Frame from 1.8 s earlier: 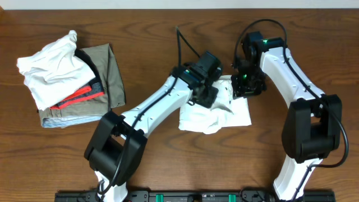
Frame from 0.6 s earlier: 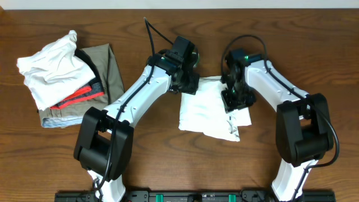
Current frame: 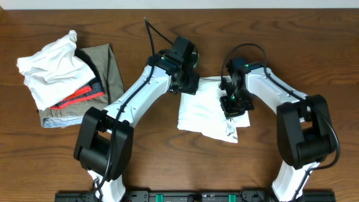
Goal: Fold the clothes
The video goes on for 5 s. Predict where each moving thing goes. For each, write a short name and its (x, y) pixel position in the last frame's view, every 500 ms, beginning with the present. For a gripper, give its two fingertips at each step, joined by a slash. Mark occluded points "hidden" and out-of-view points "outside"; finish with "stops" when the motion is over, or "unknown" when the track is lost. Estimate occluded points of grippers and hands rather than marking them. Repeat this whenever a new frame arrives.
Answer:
folded white garment: (213, 107) (215, 103) (218, 103) (225, 102) stops
robot's left gripper: (186, 85)/(198, 88) (186, 85)/(198, 88) (186, 86)/(197, 88) (185, 87)/(197, 90) (186, 88)/(198, 91) (194, 92)/(206, 95) (195, 96)/(207, 99) (195, 98)/(206, 101) stops
robot's right gripper: (228, 117)/(228, 117) (232, 89)/(233, 89) (241, 103)/(243, 103) (248, 102)/(255, 101) (249, 78)/(260, 77) (236, 74)/(246, 73) (228, 81)/(238, 79) (236, 80)/(239, 80) (239, 80)/(242, 80) (249, 80)/(255, 80) (247, 82)/(255, 82)

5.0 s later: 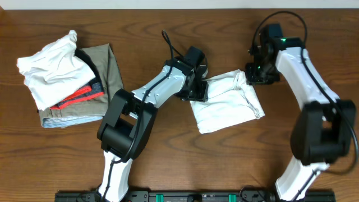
robot's left gripper: (197, 98)/(208, 100) (197, 98)/(208, 100) (197, 98)/(208, 100) (197, 98)/(208, 100) (197, 98)/(208, 100) (197, 98)/(208, 100) (197, 98)/(208, 100) (195, 97)/(206, 99) (192, 51)/(205, 55) (193, 73)/(205, 77) (192, 104)/(202, 106)
robot's right gripper: (247, 82)/(255, 82) (225, 87)/(230, 86) (232, 92)/(237, 91) (247, 84)/(254, 83) (249, 86)/(257, 85) (240, 102)/(246, 101) (246, 98)/(253, 97) (248, 96)/(256, 95) (240, 101)/(245, 101) (234, 110)/(239, 109) (231, 97)/(239, 96)

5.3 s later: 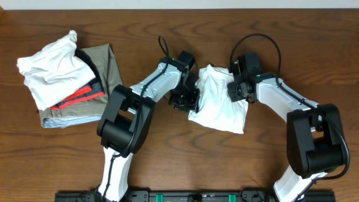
folded white garment: (220, 99) (220, 99) (220, 99) (220, 99) (223, 101) (222, 103) (161, 91) (121, 66) (81, 41) (59, 54) (55, 60)
robot's left gripper: (191, 111)/(198, 112) (185, 91)/(197, 93) (195, 91)/(209, 93) (194, 94)/(211, 97) (207, 104)/(218, 107) (207, 107)/(208, 107) (141, 84)/(143, 84) (86, 57)/(87, 57) (62, 49)/(63, 50) (32, 74)/(34, 73) (33, 80)/(36, 79)
robot's right gripper: (230, 93)/(241, 90) (237, 79)/(250, 75) (234, 90)/(246, 87) (232, 91)/(243, 88) (232, 95)/(242, 92) (232, 97)/(241, 95) (240, 84)/(252, 82) (242, 87)/(254, 85) (243, 89)/(254, 87) (243, 92)/(255, 90) (243, 95)/(255, 93)

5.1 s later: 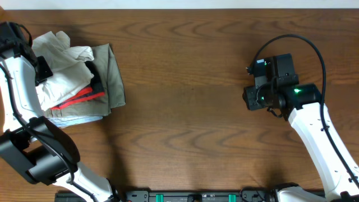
robot's left gripper: (33, 81)/(37, 79) (18, 88)/(37, 79) (21, 76)/(41, 67) (5, 49)/(29, 38) (27, 60)/(47, 51) (37, 55)/(38, 54) (11, 53)/(12, 52) (20, 59)/(20, 59) (77, 55)/(77, 55) (70, 63)/(71, 63) (68, 61)/(69, 61)
robot's right gripper: (243, 95)/(255, 93) (244, 96)/(256, 93) (244, 98)/(256, 95) (244, 98)/(256, 96) (244, 99)/(256, 97) (244, 99)/(256, 97) (244, 99)/(256, 97) (241, 91)/(253, 89) (230, 94)/(240, 92) (228, 98)/(239, 96) (228, 99)/(239, 96)

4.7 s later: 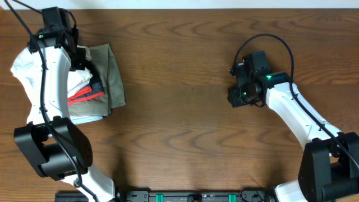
robot's left gripper: (69, 64)/(69, 64) (67, 57)/(68, 57) (44, 47)/(45, 47) (32, 63)/(36, 62) (13, 67)/(29, 61) (22, 61)/(38, 55) (30, 58)/(31, 57) (7, 56)/(7, 56) (9, 60)/(22, 53) (28, 66)/(33, 63) (17, 60)/(18, 59)

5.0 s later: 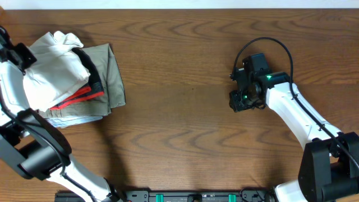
robot's left gripper: (17, 60)/(18, 59) (0, 73)/(12, 65) (31, 46)/(36, 45) (74, 57)/(77, 57) (67, 61)/(70, 62) (55, 50)/(58, 50) (36, 38)/(42, 37) (42, 59)/(52, 57) (18, 42)/(34, 39) (23, 62)/(24, 35) (46, 74)/(46, 52)

